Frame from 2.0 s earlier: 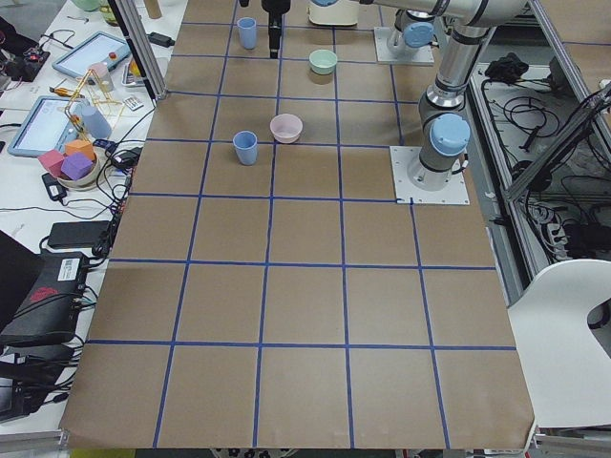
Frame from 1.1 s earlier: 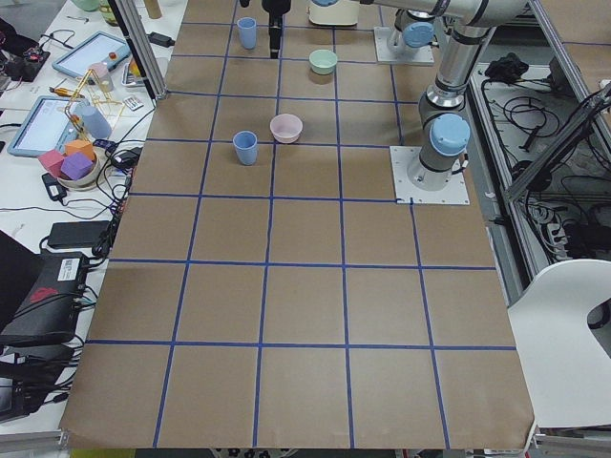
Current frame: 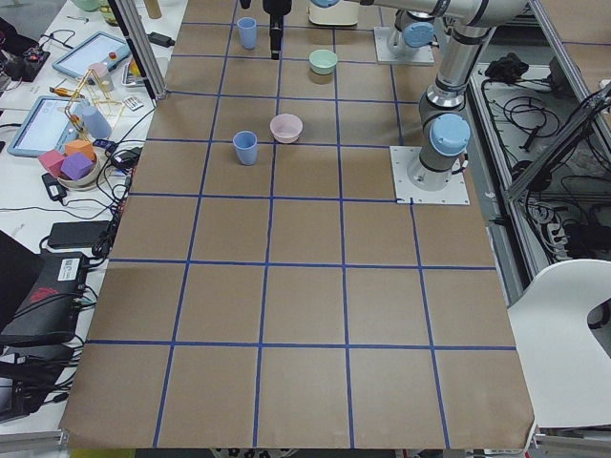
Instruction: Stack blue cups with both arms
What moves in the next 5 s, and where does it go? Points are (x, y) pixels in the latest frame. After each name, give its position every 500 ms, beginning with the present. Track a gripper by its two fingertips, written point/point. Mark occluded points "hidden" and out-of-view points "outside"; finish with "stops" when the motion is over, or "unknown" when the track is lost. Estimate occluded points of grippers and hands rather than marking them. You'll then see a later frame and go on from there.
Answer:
blue cup: (245, 148) (245, 148) (245, 148) (245, 148) (244, 146) (243, 145) (243, 128) (244, 103) (245, 88) stops
robot's left gripper: (275, 61)/(276, 42) (271, 72)/(272, 53) (251, 109)/(252, 91) (246, 134)/(247, 117) (246, 145)/(246, 130) (245, 140)/(245, 139) (239, 119)/(239, 118) (237, 87)/(237, 86) (245, 80)/(244, 79) (246, 79)/(246, 78) (239, 77)/(236, 66)
robot's right gripper: outside outside outside (254, 7)/outside (247, 21)/(247, 11) (249, 29)/(249, 19) (252, 30)/(252, 27) (256, 21)/(256, 20) (265, 0)/outside (266, 1)/(266, 1) (265, 5)/(265, 5)

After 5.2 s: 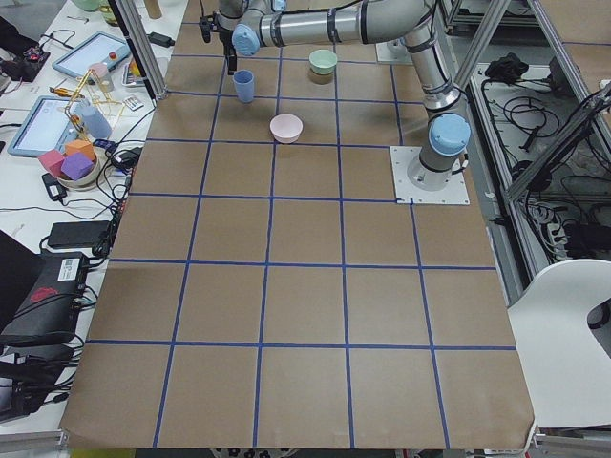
blue cup: hidden hidden (250, 52) (246, 57) (244, 63) (243, 70) stops
robot's left gripper: (231, 75)/(227, 58) (230, 68)/(230, 48) (244, 53)/(245, 33) (267, 59)/(266, 39) (290, 66)/(288, 46) (285, 67)/(284, 47) stops
robot's right gripper: (265, 9)/(265, 9) (261, 25)/(261, 24) (256, 45)/(256, 45) (250, 53)/(250, 53) (250, 58)/(250, 58) (249, 61)/(251, 58) (243, 56)/(250, 46) (252, 25)/(257, 12) (282, 7)/outside (296, 3)/outside outside

